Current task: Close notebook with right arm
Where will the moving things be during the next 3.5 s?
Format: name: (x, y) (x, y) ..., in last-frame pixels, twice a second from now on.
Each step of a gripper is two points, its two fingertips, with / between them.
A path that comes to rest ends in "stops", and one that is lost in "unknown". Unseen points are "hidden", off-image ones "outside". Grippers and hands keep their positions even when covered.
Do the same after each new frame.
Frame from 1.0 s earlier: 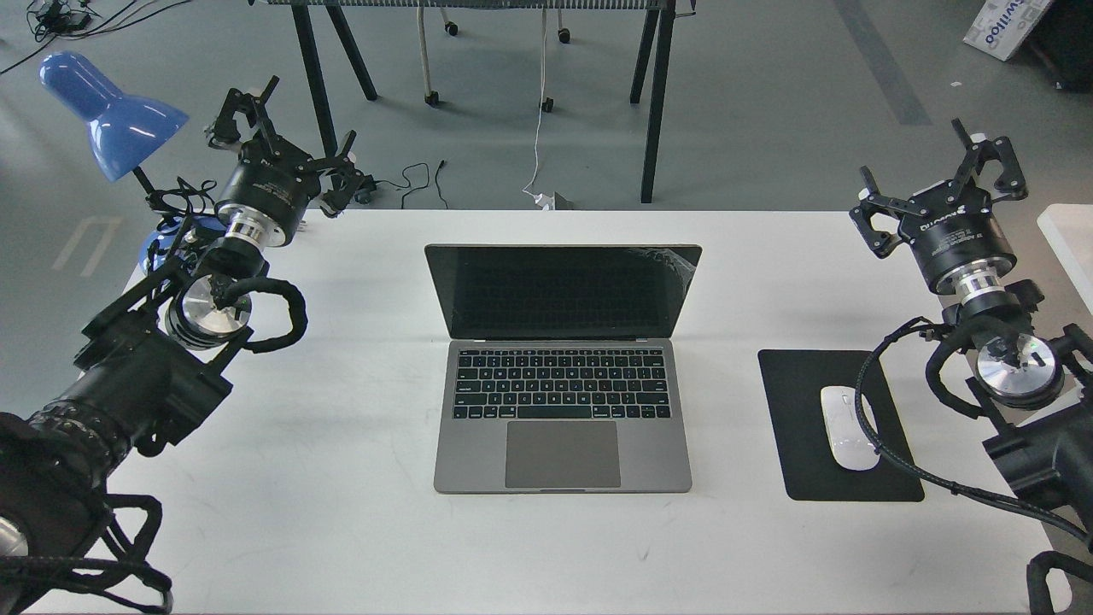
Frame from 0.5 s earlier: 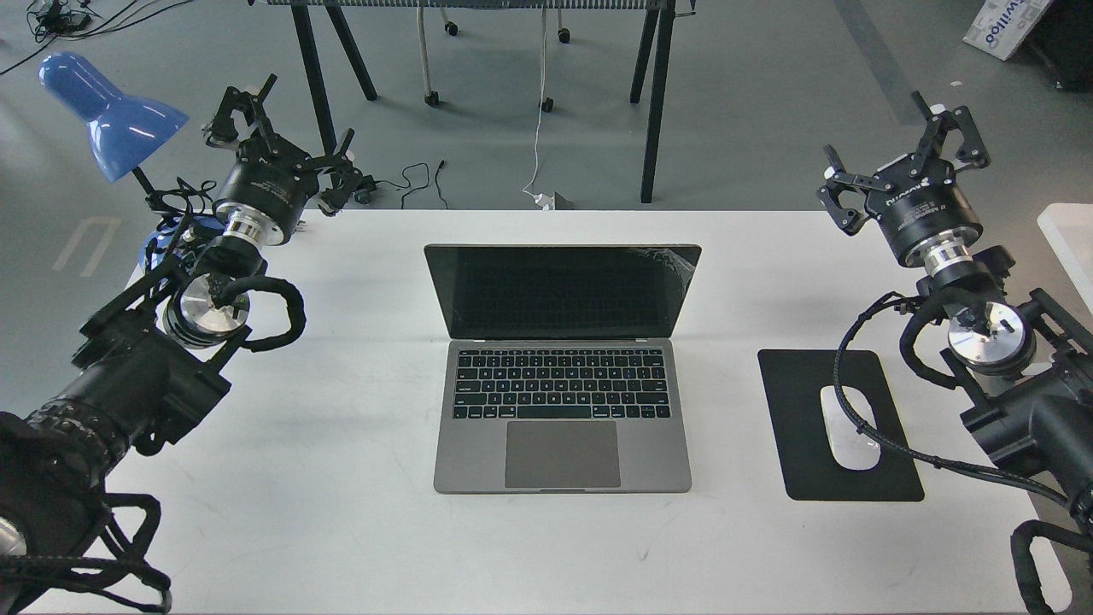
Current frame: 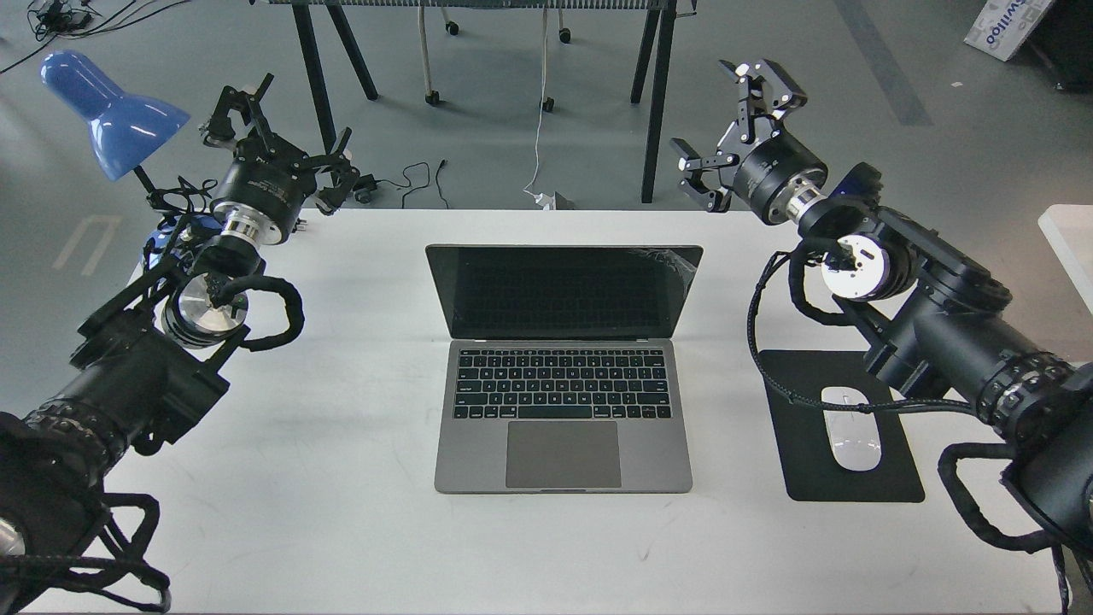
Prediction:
grey laptop: (562, 369) (562, 377) (562, 409) stops
robot's right gripper: (704, 75)/(666, 146) (662, 135)/(641, 206) (625, 218)/(621, 287) (604, 330)/(624, 385) (609, 373)/(637, 423) (622, 256)/(629, 317) (792, 4)/(737, 86) (925, 25)/(837, 82)

